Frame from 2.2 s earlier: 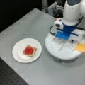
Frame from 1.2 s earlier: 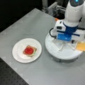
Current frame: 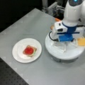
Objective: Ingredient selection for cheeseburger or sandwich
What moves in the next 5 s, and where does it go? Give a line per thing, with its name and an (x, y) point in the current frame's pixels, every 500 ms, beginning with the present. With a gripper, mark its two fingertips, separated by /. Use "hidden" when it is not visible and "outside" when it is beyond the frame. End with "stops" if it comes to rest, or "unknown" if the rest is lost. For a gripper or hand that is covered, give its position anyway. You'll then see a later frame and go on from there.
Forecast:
brown bread slice: (57, 29) (55, 31) (53, 31) (52, 32) (52, 32) (52, 33) stops
yellow cheese slice: (82, 42) (82, 39) (81, 38) (81, 37) (81, 37) (81, 36) stops
gripper: (60, 42)/(71, 41) (58, 43)/(69, 41) (59, 44)/(69, 41) (59, 45)/(69, 41) (59, 45)/(69, 41) (60, 45)/(69, 41) (60, 45)/(69, 40) (60, 45)/(69, 40) (60, 45)/(69, 41) (60, 44)/(70, 41) (60, 44)/(70, 40)

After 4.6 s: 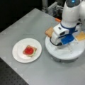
yellow cheese slice: (81, 36) (80, 36) (80, 35) stops
gripper: (60, 44)/(70, 41) (60, 44)/(70, 40) (62, 42)/(72, 38) (63, 42)/(73, 38) (63, 38)/(74, 35) (60, 34)/(73, 33) (56, 28)/(69, 31) (52, 23)/(63, 26) (48, 20)/(58, 23) (46, 19)/(54, 20) (42, 19)/(50, 19)

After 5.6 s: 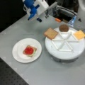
gripper: (42, 22)/(48, 18) (42, 24)/(46, 19) (43, 27)/(45, 22) (45, 30)/(47, 23) (46, 31)/(48, 25) (47, 32)/(48, 26) (48, 33)/(49, 27) (48, 33)/(50, 27) (49, 33)/(50, 27) (49, 34)/(50, 27) (49, 33)/(50, 28)

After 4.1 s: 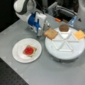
brown bread slice: (51, 34) (51, 34) (51, 33) (51, 33) (49, 32) (44, 29) (36, 30) (31, 35) (30, 41) (29, 44) (28, 44)
gripper: (49, 33)/(50, 27) (49, 34)/(50, 27) (49, 33)/(50, 28) (49, 31)/(50, 30) (48, 30)/(49, 29) (44, 27)/(44, 26) (35, 27)/(35, 26) (30, 32)/(30, 31) (28, 39)/(29, 38) (28, 42)/(29, 41) (28, 41)/(29, 40)

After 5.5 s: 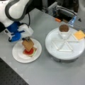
brown bread slice: (28, 45) (28, 45) (28, 46) (28, 47) (28, 47) (29, 47) (29, 47) (30, 49) (33, 50) stops
red tomato slice: (29, 51) (29, 51) (29, 51) (29, 51) (29, 51) (29, 51) (29, 51) (30, 52) (32, 53) stops
gripper: (27, 41)/(28, 41) (27, 42)/(28, 41) (27, 43)/(28, 42) (27, 43)/(28, 43) (27, 43)/(28, 43) (27, 44)/(28, 44) (27, 44)/(28, 44) (27, 44)/(29, 44) (24, 44)/(31, 43) (23, 44)/(31, 42) (22, 40)/(30, 39)

